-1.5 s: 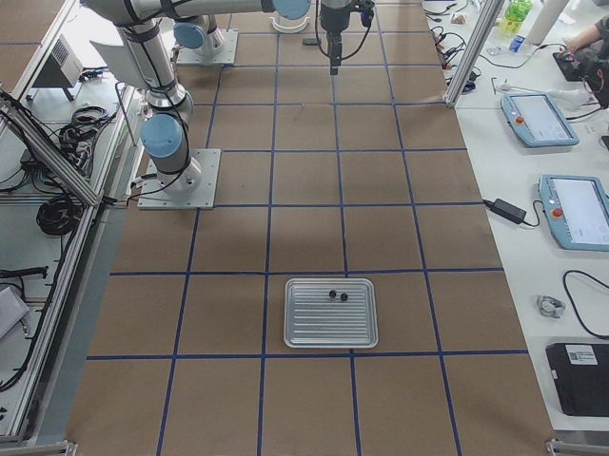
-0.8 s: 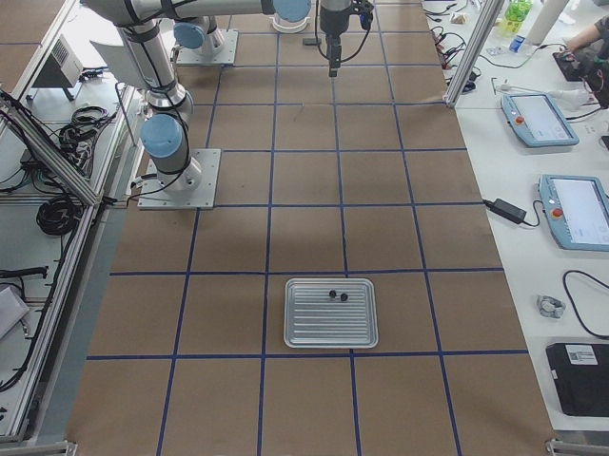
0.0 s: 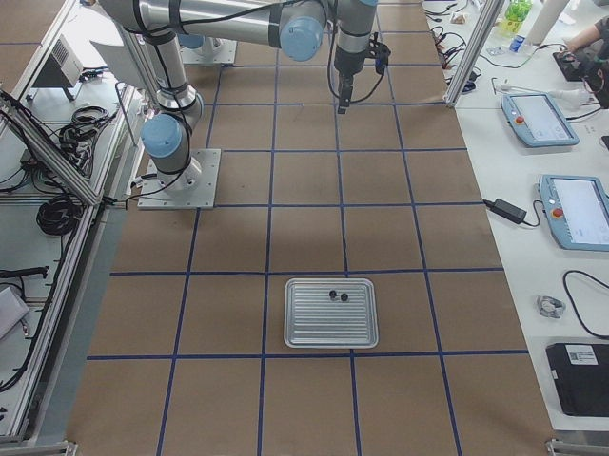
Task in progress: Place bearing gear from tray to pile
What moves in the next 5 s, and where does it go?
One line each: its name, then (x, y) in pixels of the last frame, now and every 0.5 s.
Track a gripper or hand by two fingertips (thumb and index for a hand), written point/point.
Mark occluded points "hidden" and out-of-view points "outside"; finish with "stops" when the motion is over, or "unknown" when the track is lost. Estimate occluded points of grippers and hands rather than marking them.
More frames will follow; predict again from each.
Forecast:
small black bearing gear: (332, 294) (332, 294) (332, 294) (332, 294) hidden hidden hidden hidden (336, 304) (352, 263) (359, 217)
robot's right gripper: (341, 92)/(341, 113) (347, 154)/(350, 179) (347, 232)/(351, 261) (333, 273)/(333, 300) (332, 287)/(332, 302) (333, 291)/(333, 305) (333, 289)/(333, 304) (333, 290)/(333, 303) (332, 292)/(332, 299) (345, 270)/(345, 277) (366, 192)/(367, 198)

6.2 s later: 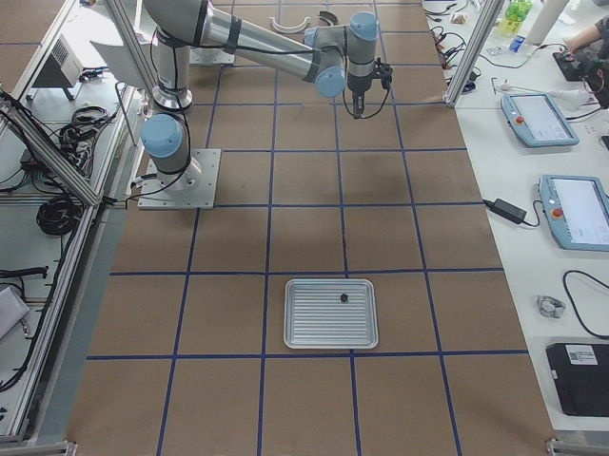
small black bearing gear: (358, 116) (345, 105) (334, 95) (333, 97) (332, 99) (331, 101) hidden hidden (331, 101) stops
robot's left gripper: outside outside outside outside outside (325, 1)/(324, 12) (340, 43)/(339, 55) (342, 71)/(342, 84) (336, 86)/(336, 101) (335, 92)/(336, 106) (335, 99)/(335, 104)
robot's right gripper: (354, 112)/(355, 117) (346, 104)/(346, 109) (333, 92)/(333, 97) (327, 92)/(327, 99) (339, 85)/(341, 99) (358, 105)/(359, 122) (363, 140)/(365, 159) (359, 183)/(362, 207) (355, 220)/(360, 246) (341, 260)/(346, 289) (335, 283)/(339, 311)

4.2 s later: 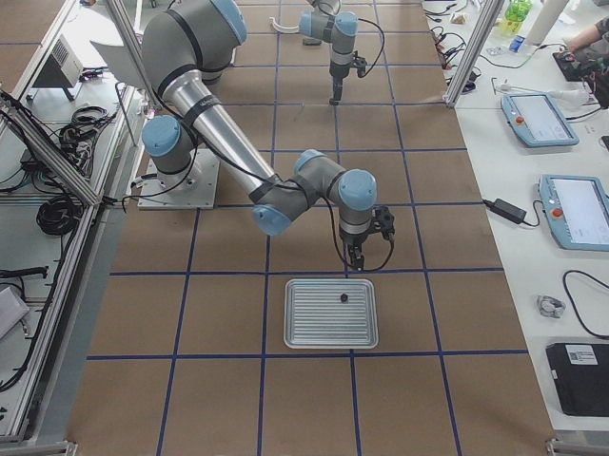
small black bearing gear: (331, 101) (332, 101) (335, 92) (339, 76) (343, 63) hidden hidden (315, 33) stops
small black bearing gear: (344, 297) hidden hidden hidden hidden (351, 308) (357, 285) (369, 243) (368, 201) (359, 159) (350, 118)
robot's left gripper: (335, 90)/(335, 104) (335, 95)/(335, 106) (336, 99)/(336, 102) (342, 88)/(342, 91) (343, 51)/(343, 54) (331, 29)/(330, 31) (318, 26)/(317, 28) (316, 30)/(315, 33) (325, 16)/(322, 25) outside/(339, 4) outside
robot's right gripper: (351, 237)/(357, 264) (334, 275)/(339, 304) (336, 287)/(340, 314) (337, 291)/(340, 310) (342, 290)/(344, 304) (346, 293)/(348, 302) (350, 293)/(351, 301) (362, 255)/(364, 262) (373, 172)/(375, 178) (363, 126)/(363, 131) (351, 114)/(351, 119)

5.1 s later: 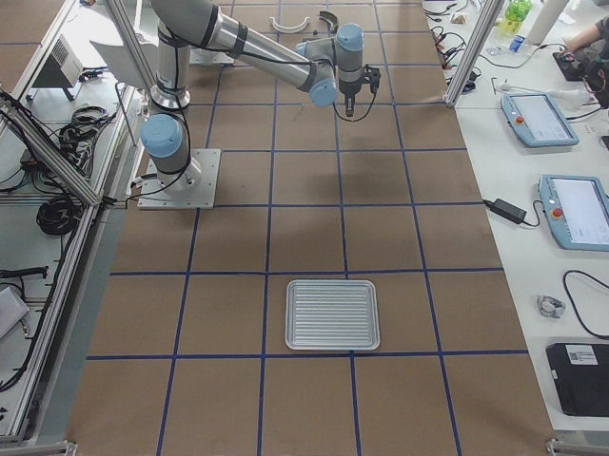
small black bearing gear: (349, 113) (344, 114) (338, 116) stops
human hand: (570, 49)/(564, 48) (570, 49)/(564, 48) (570, 49)/(564, 48) (571, 50)/(564, 47) (572, 51)/(564, 46) (575, 49)/(567, 41) (581, 38)/(574, 32) (587, 28)/(581, 23) (589, 22)/(584, 17) (590, 19)/(584, 15) (590, 16)/(584, 12)
robot's left gripper: outside outside outside outside outside outside outside outside (338, 8)/(338, 20) (351, 45)/(352, 58) (356, 78)/(357, 93)
robot's right gripper: (350, 113)/(350, 118) (340, 111)/(340, 116) (343, 106)/(343, 121) (360, 109)/(361, 128) (362, 104)/(366, 124) (356, 80)/(361, 99) (347, 64)/(353, 82) (349, 58)/(354, 76) stops

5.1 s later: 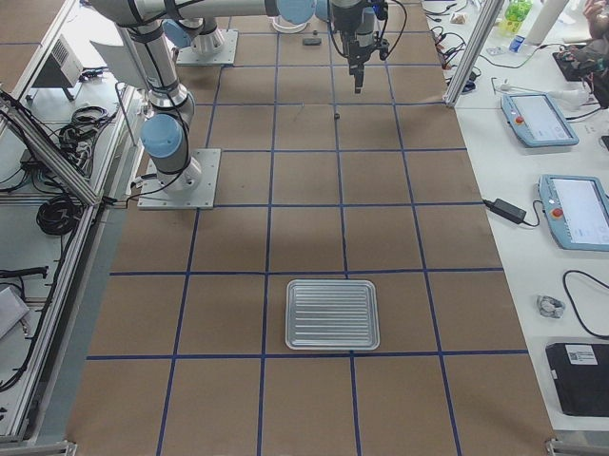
small black bearing gear: (337, 116) (337, 116) (336, 117) (338, 115) (343, 109) hidden hidden hidden hidden (309, 35) (309, 35)
human hand: (590, 16)/(584, 11) (591, 15)/(586, 11) (591, 15)/(587, 10) (592, 14)/(588, 9) (592, 14)/(588, 10) (592, 16)/(587, 11) (591, 17)/(586, 12) (588, 18)/(582, 13) (586, 19)/(580, 14) (586, 19)/(580, 14) (576, 33)/(570, 31)
robot's left gripper: (357, 82)/(357, 96) (347, 100)/(347, 116) (336, 108)/(334, 123) (336, 115)/(335, 120) (344, 106)/(344, 110) (350, 80)/(350, 84) (347, 49)/(347, 52) (328, 29)/(326, 31) (312, 29)/(310, 31) (309, 32)/(306, 35) (319, 17)/(312, 26)

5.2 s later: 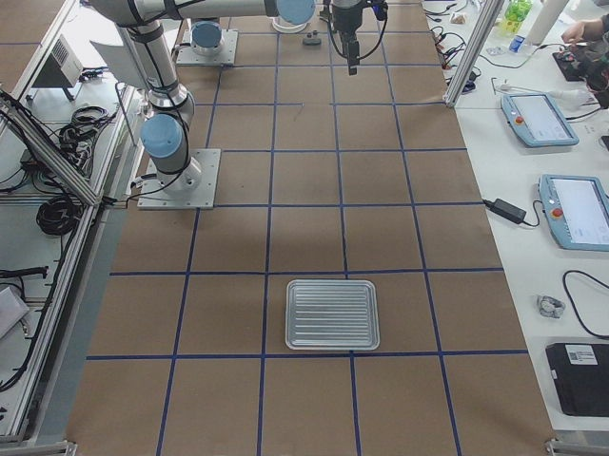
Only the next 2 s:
robot's left gripper: (328, 7)/(322, 16) outside/(338, 3) outside outside outside

